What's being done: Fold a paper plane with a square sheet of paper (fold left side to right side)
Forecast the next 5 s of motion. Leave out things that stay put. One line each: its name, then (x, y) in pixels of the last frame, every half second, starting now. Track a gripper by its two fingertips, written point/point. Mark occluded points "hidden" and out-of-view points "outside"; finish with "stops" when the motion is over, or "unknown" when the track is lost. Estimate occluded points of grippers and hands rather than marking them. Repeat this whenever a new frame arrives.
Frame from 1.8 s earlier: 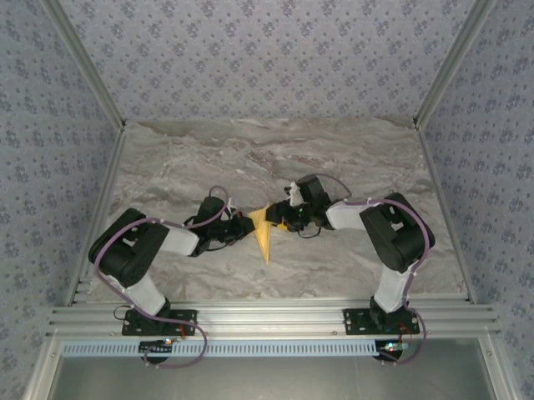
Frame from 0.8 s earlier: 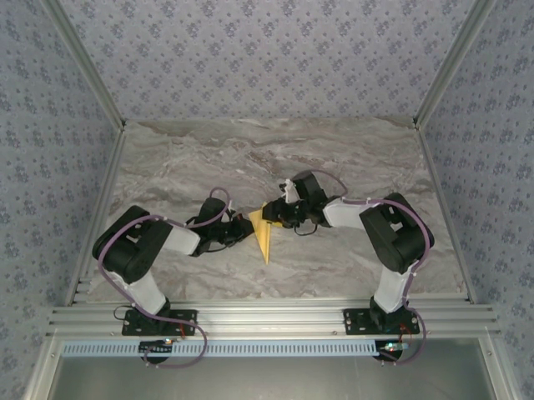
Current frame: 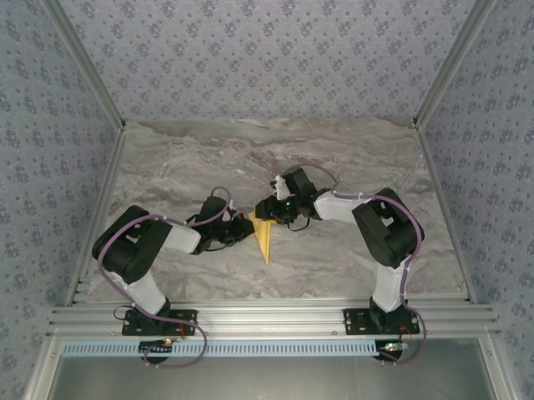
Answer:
robot's left gripper: (255, 230)/(255, 230) (255, 230)/(255, 230) (255, 230)/(255, 230) (255, 230)/(255, 229) (252, 221)/(254, 220) (267, 236)/(269, 235) (268, 247)/(269, 247) (268, 250)/(268, 250) (265, 252)/(265, 252) (264, 250)/(265, 249) (272, 251)/(273, 251)

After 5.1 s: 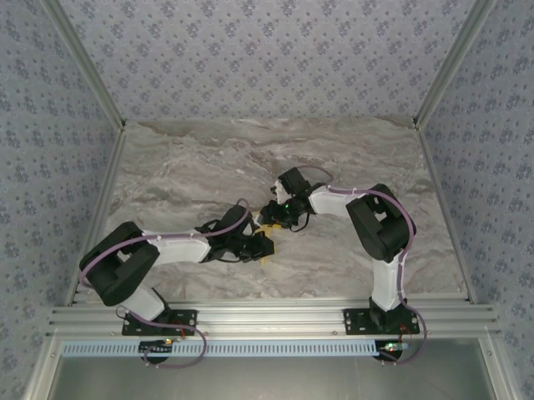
robot's left gripper: (273, 252)/(274, 252) (270, 254)/(272, 254) (267, 258)/(268, 257) (265, 260)/(266, 259) (266, 268)/(267, 268) (261, 247)/(262, 246) (270, 245)/(272, 245) (268, 253)/(268, 253) stops

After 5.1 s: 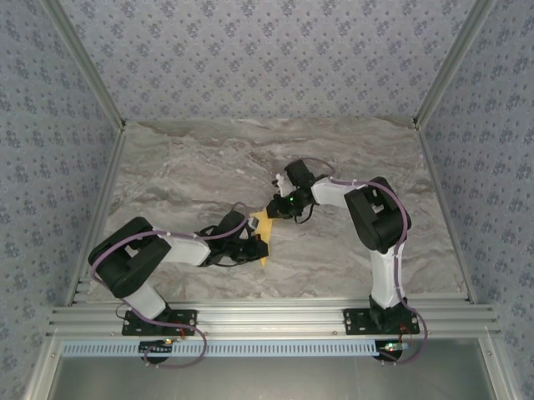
robot's left gripper: (268, 254)/(268, 254) (268, 254)/(268, 254) (267, 254)/(267, 254) (266, 255)/(266, 255) (267, 241)/(267, 241) (268, 245)/(268, 245) (264, 256)/(264, 256) (255, 268)/(255, 268) (242, 254)/(243, 253) (217, 229)/(223, 227) (215, 231)/(221, 228)
robot's right gripper: (267, 217)/(269, 217) (276, 200)/(279, 201) (269, 218)/(271, 219) (262, 228)/(265, 228) (265, 227)/(265, 227) (265, 227)/(266, 228) (266, 228)/(266, 228) (266, 229)/(266, 229) (264, 216)/(271, 217) (253, 222)/(274, 221) (263, 234)/(271, 234)

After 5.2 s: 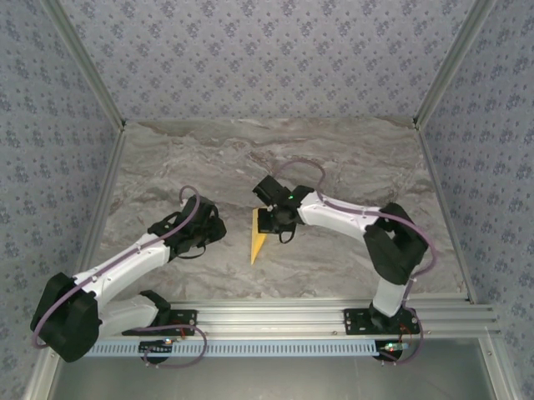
yellow folded paper: (260, 229) (276, 237) (283, 238) (284, 239) (279, 241) (279, 219) (287, 194) (290, 189) stops
robot's left gripper: (215, 231)/(221, 228) (214, 231)/(220, 229) (211, 229)/(222, 225) (210, 227)/(225, 222) (209, 227)/(225, 221) (207, 224)/(225, 218) (202, 220)/(229, 214) (202, 218)/(230, 214) (182, 208)/(208, 197) (140, 197)/(170, 188) (146, 199)/(176, 194)
robot's right gripper: (266, 229)/(266, 229) (282, 236)/(285, 237) (286, 230)/(302, 228) (277, 250)/(294, 248) (275, 250)/(283, 249) (278, 237)/(279, 237) (288, 196)/(289, 196) (288, 199)/(295, 199) (294, 182)/(318, 179) (360, 199)/(392, 204) (359, 195)/(388, 198)

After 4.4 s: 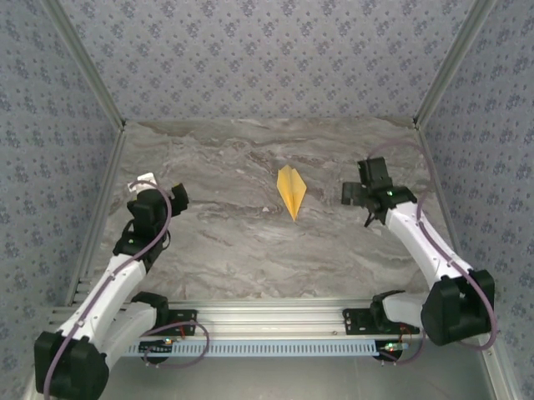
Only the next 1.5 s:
robot's left gripper: (145, 197)/(175, 186) (144, 200)/(174, 194) (152, 198)/(180, 196) (152, 192)/(179, 189)
robot's right gripper: (350, 192)/(382, 195) (359, 201)/(388, 204) (355, 192)/(383, 194) (353, 191)/(380, 192)

